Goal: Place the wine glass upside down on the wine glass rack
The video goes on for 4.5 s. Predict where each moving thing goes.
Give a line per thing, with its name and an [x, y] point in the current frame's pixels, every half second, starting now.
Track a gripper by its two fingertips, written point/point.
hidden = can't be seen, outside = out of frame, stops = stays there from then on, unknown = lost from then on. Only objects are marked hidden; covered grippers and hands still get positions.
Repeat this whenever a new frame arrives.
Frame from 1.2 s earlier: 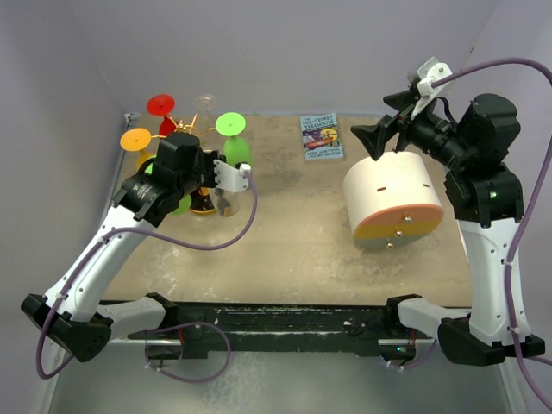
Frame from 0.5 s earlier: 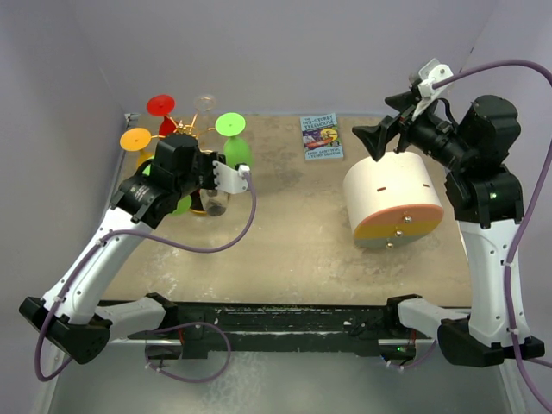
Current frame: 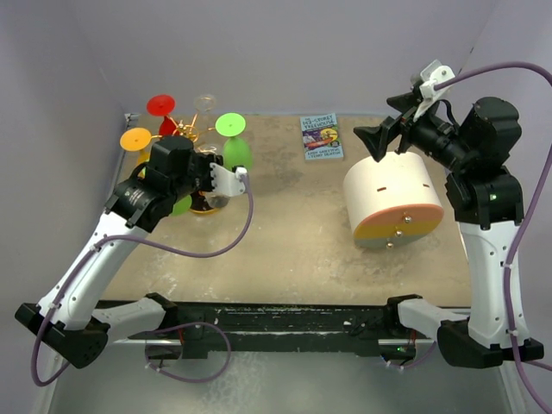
robot's left gripper: [204, 155]/[204, 162] [201, 161]/[202, 169] [202, 168]/[204, 191] [155, 138]/[187, 164] [118, 142]/[160, 149] [127, 150]/[167, 157] [115, 146]/[157, 153] [112, 151]/[154, 158] [114, 155]/[156, 161] [114, 155]/[156, 161]
robot's right gripper: [356, 127]/[387, 99] [358, 127]/[389, 101] [364, 126]/[397, 102] [384, 146]/[422, 133] [398, 143]/[441, 135] [403, 142]/[447, 134] [407, 145]/[452, 137] [414, 154]/[460, 146] [414, 157]/[460, 149] [411, 159]/[457, 150]

